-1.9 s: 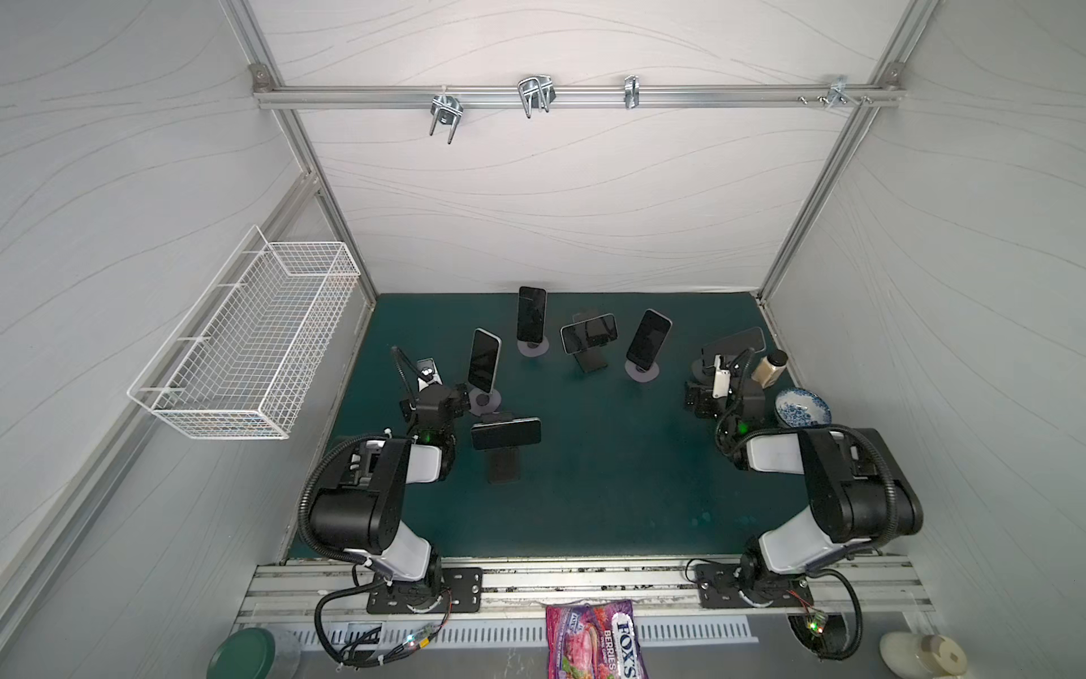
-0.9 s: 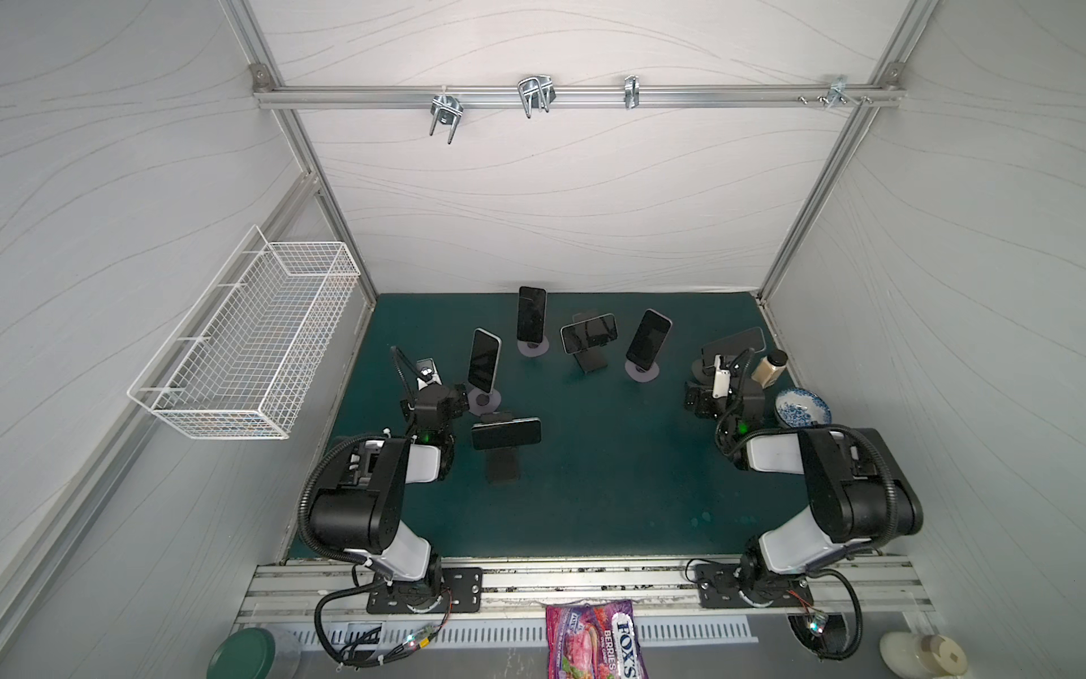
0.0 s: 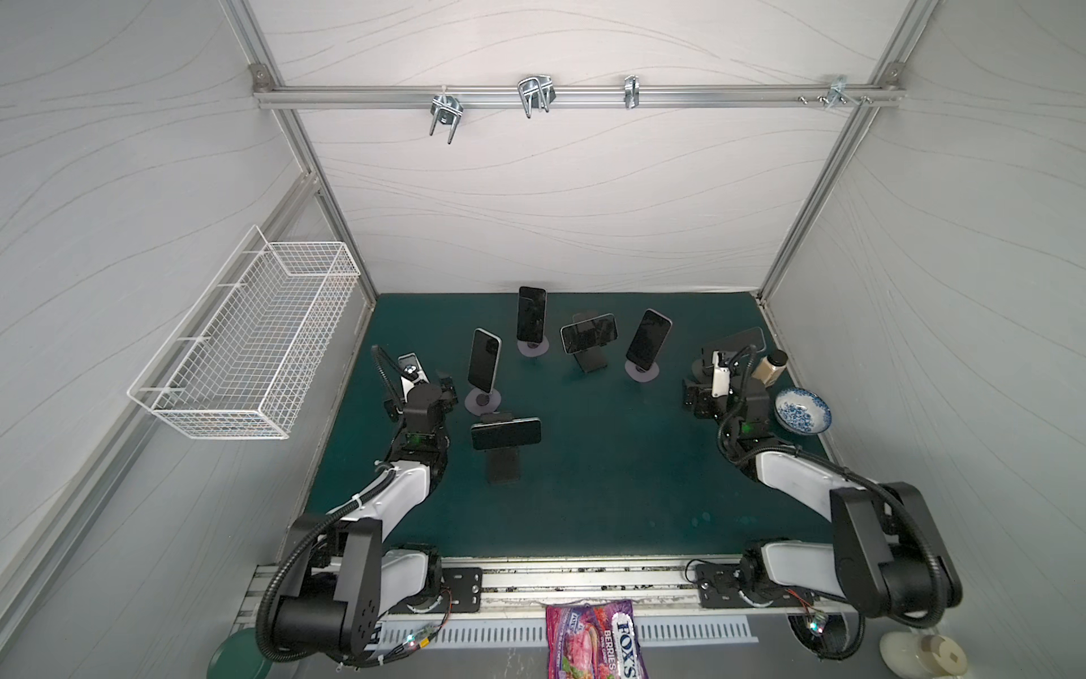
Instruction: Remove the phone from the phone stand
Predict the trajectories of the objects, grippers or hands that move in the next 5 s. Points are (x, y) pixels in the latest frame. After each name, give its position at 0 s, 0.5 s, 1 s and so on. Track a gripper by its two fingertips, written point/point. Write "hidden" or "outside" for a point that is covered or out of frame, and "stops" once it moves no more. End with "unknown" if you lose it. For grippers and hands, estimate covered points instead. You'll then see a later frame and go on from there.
left gripper: (451, 384)/(392, 402) (438, 356)/(377, 372) (472, 345)/(414, 351) (503, 372)/(468, 389) (534, 390)/(500, 410) (514, 379)/(494, 405) (490, 396)/(482, 426) (482, 417)/(480, 445) (482, 423)/(479, 450) (480, 417)/(470, 447) (477, 426)/(468, 460)
right gripper: (685, 401)/(694, 377) (687, 399)/(696, 368) (687, 387)/(689, 360) (632, 406)/(620, 381) (616, 409)/(598, 384) (600, 415)/(576, 391) (589, 429)/(563, 412) (576, 433)/(549, 419) (561, 430)/(537, 416) (556, 427)/(541, 410) (552, 412)/(538, 396)

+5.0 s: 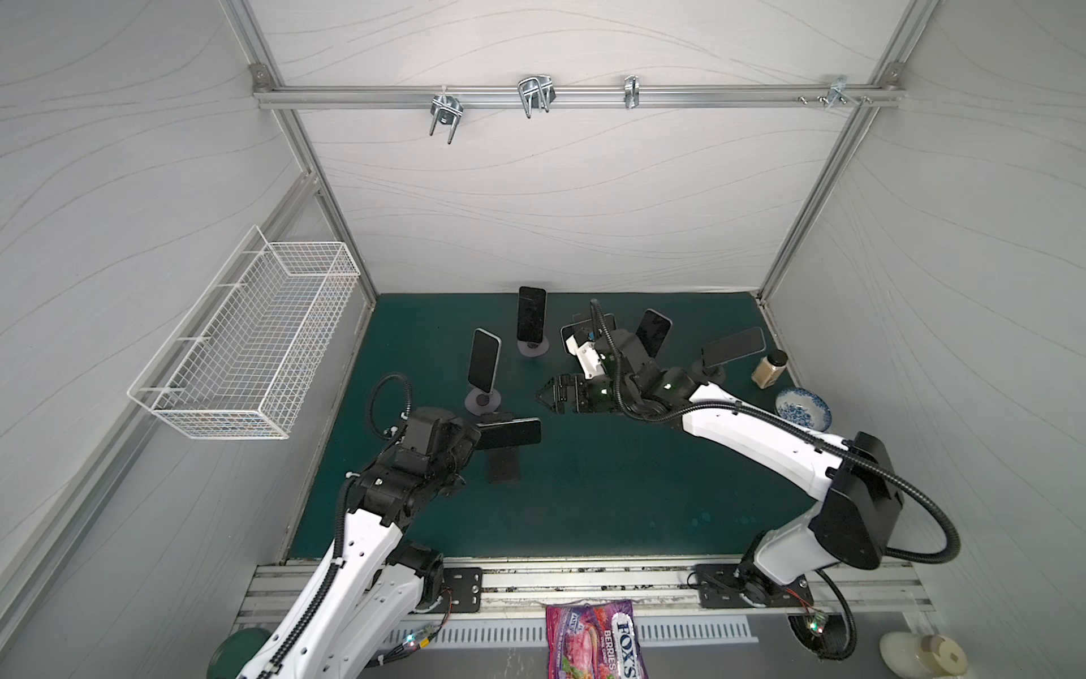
right gripper: (551, 411)/(538, 396) (555, 426)/(537, 408) (553, 436)/(531, 412) (550, 436)/(528, 409) (545, 441)/(529, 414) (542, 443)/(529, 414) (540, 443)/(528, 414) (538, 444)/(528, 414) (538, 445)/(527, 414) (533, 446)/(523, 415) (527, 446)/(520, 416)

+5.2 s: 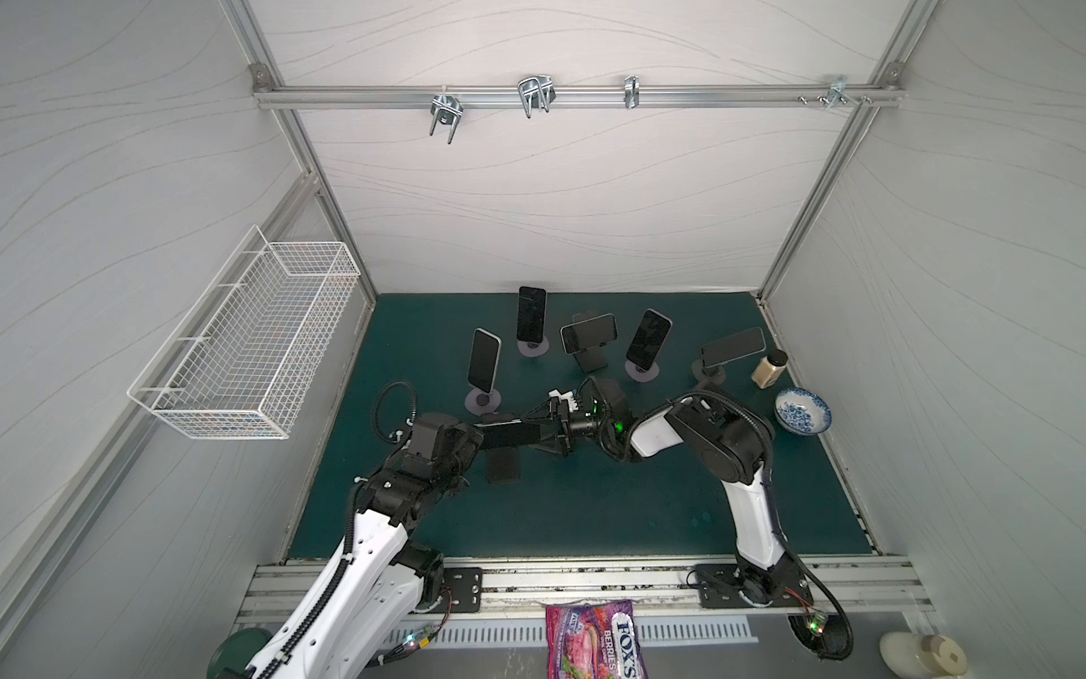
black smartphone: (506, 433) (506, 433) (506, 433) (506, 433) (506, 433) (506, 432) (507, 429) (514, 415) (529, 390) (540, 367) (541, 350)
left gripper: (482, 426)/(475, 460) (482, 426)/(477, 457) (482, 426)/(479, 453) (482, 426)/(480, 450) (482, 426)/(480, 450) (481, 424)/(479, 448) (481, 419)/(480, 444) (488, 404)/(486, 428) (503, 378)/(500, 402) (514, 353)/(509, 375) (516, 333)/(509, 355)
right gripper: (526, 446)/(519, 416) (526, 445)/(519, 418) (526, 444)/(520, 418) (526, 443)/(521, 419) (526, 443)/(521, 419) (527, 442)/(522, 418) (529, 440)/(524, 414) (536, 429)/(531, 400) (552, 408)/(548, 377) (562, 387)/(562, 355) (562, 372)/(566, 339)

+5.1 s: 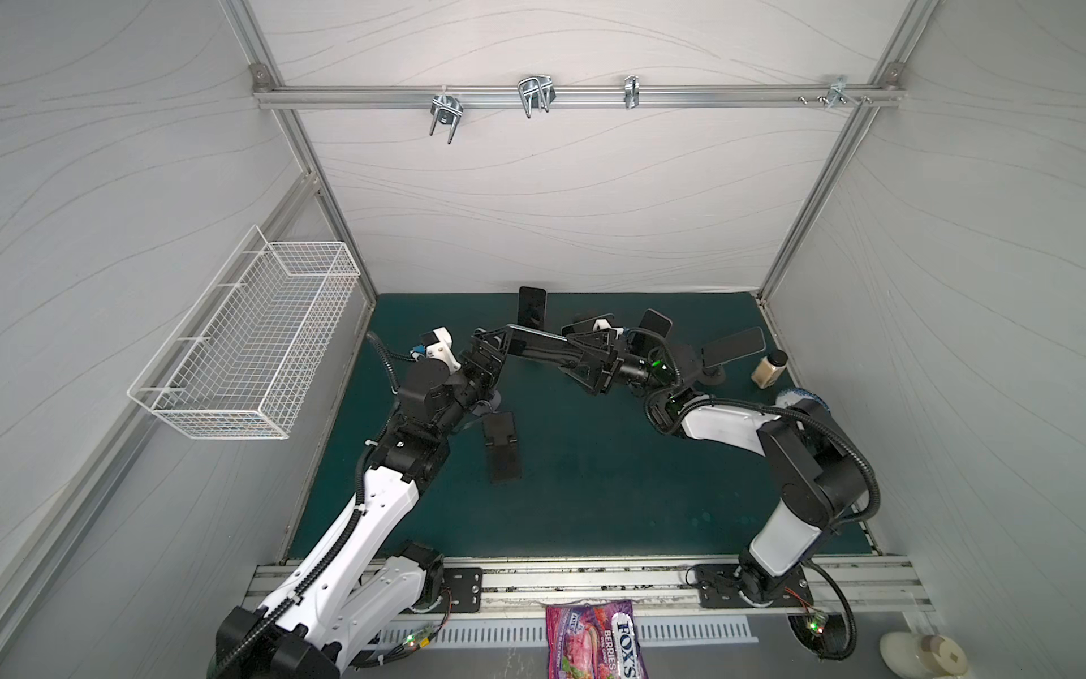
black smartphone: (541, 346) (541, 346) (541, 348) (539, 353) (538, 355) (539, 355) (541, 360) (548, 377) (559, 408) (567, 440) (569, 450)
left gripper: (516, 329)/(509, 351) (516, 329)/(509, 352) (516, 331)/(509, 355) (516, 338)/(511, 362) (514, 339)/(511, 363) (515, 340)/(511, 364) (517, 344)/(513, 368) (528, 356)/(519, 379) (552, 379)/(533, 397) (577, 410)/(547, 419) (583, 422)/(551, 426)
right gripper: (562, 368)/(567, 336) (556, 368)/(562, 334) (551, 369)/(557, 334) (548, 373)/(554, 339) (550, 373)/(555, 339) (550, 374)/(556, 340) (561, 375)/(565, 341) (598, 376)/(600, 341) (646, 379)/(644, 345) stops

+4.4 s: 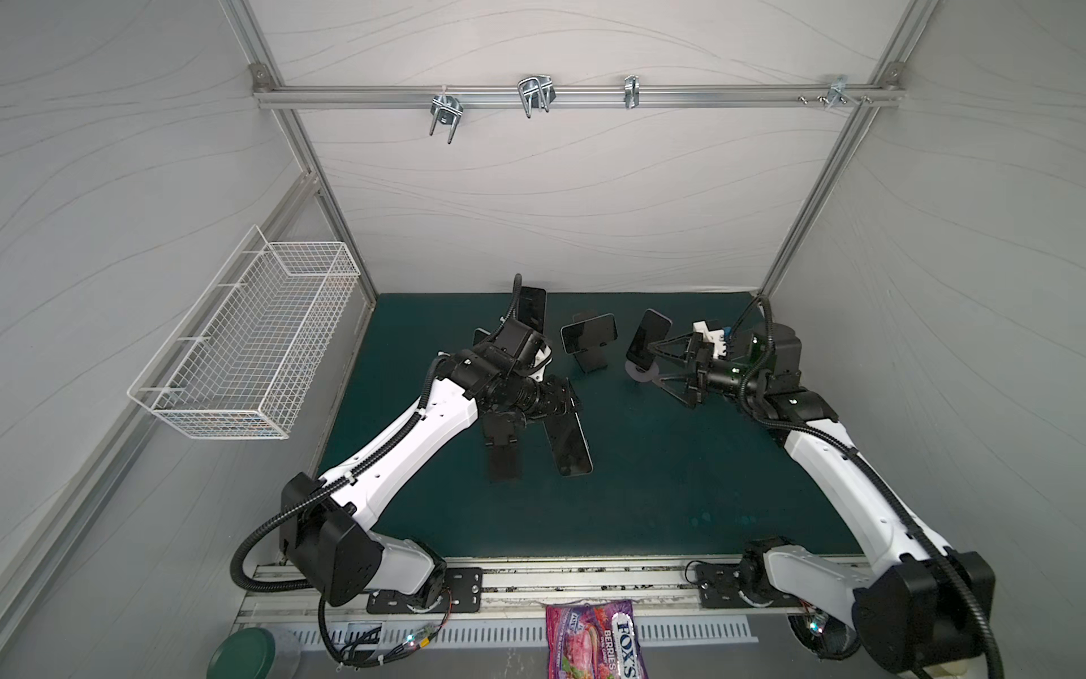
black smartphone: (567, 438) (568, 448) (570, 458) (564, 464) (551, 452) stops
left gripper: (575, 407)/(546, 418) (582, 419)/(551, 424) (589, 431)/(555, 431) (583, 439)/(549, 439) (568, 426)/(535, 426) (568, 428)/(535, 428) (569, 428)/(533, 428) (572, 425)/(531, 425) (574, 420)/(527, 421) (571, 396)/(519, 397) (541, 386)/(503, 400)
right gripper: (650, 380)/(650, 348) (652, 383)/(651, 350) (655, 385)/(652, 351) (655, 393)/(650, 360) (655, 397)/(650, 363) (653, 397)/(648, 363) (653, 399)/(647, 363) (653, 397)/(646, 362) (653, 393)/(646, 361) (641, 380)/(636, 355) (608, 367)/(602, 350)

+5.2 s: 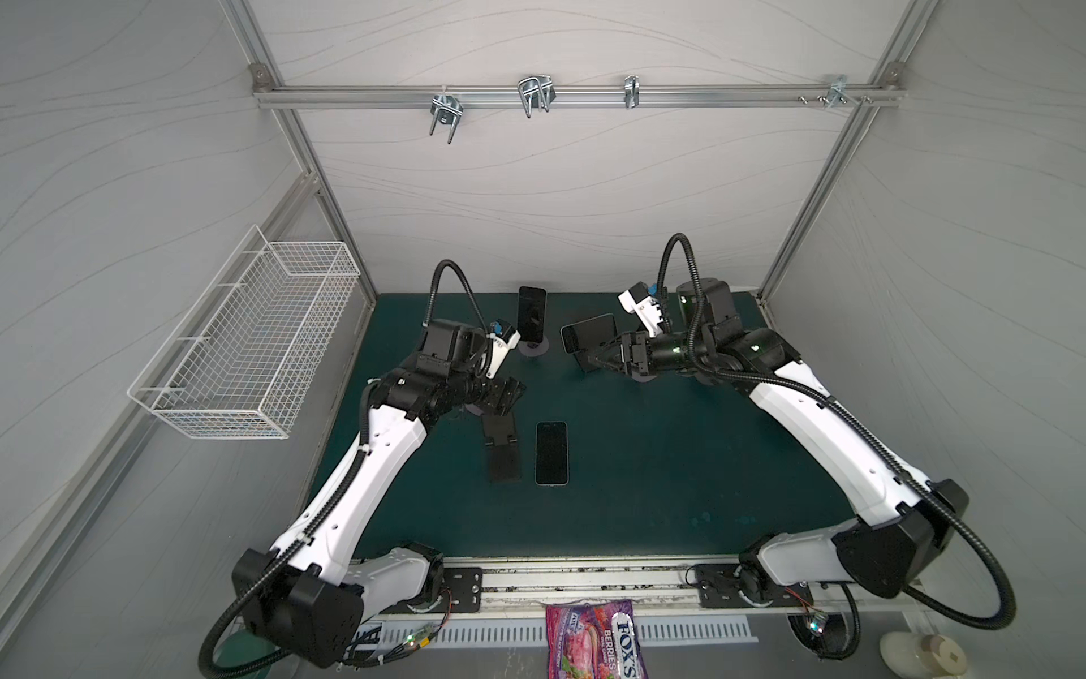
left gripper: (524, 390)/(495, 412) (521, 401)/(491, 422) (518, 411)/(487, 431) (516, 416)/(487, 435) (516, 418)/(487, 436) (514, 416)/(487, 435) (514, 416)/(487, 434) (514, 417)/(488, 433) (514, 418)/(489, 433) (510, 421)/(488, 435) (506, 424)/(487, 438)
right gripper: (592, 365)/(585, 350) (586, 380)/(577, 367) (580, 396)/(568, 384) (579, 398)/(567, 387) (581, 403)/(569, 393) (587, 404)/(576, 392) stops

